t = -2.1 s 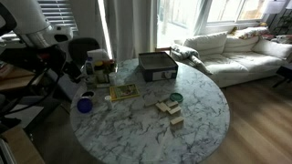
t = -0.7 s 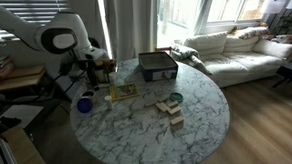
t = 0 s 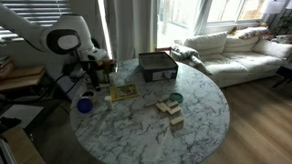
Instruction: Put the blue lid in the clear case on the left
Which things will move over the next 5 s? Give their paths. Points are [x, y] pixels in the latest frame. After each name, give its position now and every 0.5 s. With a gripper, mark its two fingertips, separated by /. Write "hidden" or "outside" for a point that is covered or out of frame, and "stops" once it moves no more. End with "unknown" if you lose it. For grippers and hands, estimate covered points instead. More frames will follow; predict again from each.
gripper: [99, 91]/[97, 83] [96, 93]/[95, 83] [85, 101]/[88, 90] [86, 102]/[90, 91] [84, 102]/[91, 91] [84, 104]/[93, 94] [83, 106]/[93, 98] [82, 107]/[93, 100] [82, 107]/[93, 102] [84, 108]/[91, 105] [87, 107]/[88, 106]

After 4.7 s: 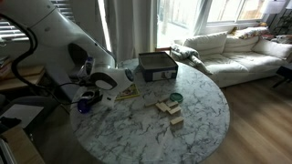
round blue lid: [84, 106] [83, 102] [82, 96] [74, 79] [72, 69] [73, 68] [75, 65] [83, 62] [86, 66] [88, 70] [88, 73]
gripper: [86, 107]/[89, 106] [87, 106]/[88, 106] [84, 97]/[85, 97] [76, 78]/[77, 78] [74, 66]/[74, 66] [75, 65]/[75, 64] [77, 63]/[77, 63] [84, 60]/[84, 60] [88, 64]/[88, 64] [90, 68]/[90, 68] [91, 69]/[90, 69]

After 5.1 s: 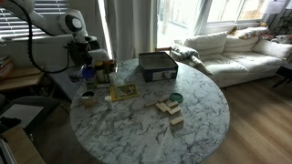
gripper: [91, 70]/[90, 70] [91, 71]/[90, 71] [92, 70]/[89, 70] [93, 69]/[88, 68] [95, 69]/[91, 69] [93, 71]/[92, 71] [91, 74]/[91, 74] [91, 75]/[91, 75] [90, 77]/[89, 77] stops

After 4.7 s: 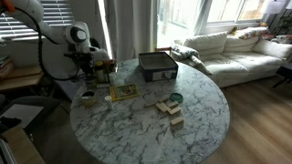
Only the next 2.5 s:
gripper: [89, 78]/[89, 78] [90, 79]/[89, 79] [91, 75]/[91, 75] [89, 70]/[89, 70] [86, 64]/[82, 63] [83, 59]/[72, 55]

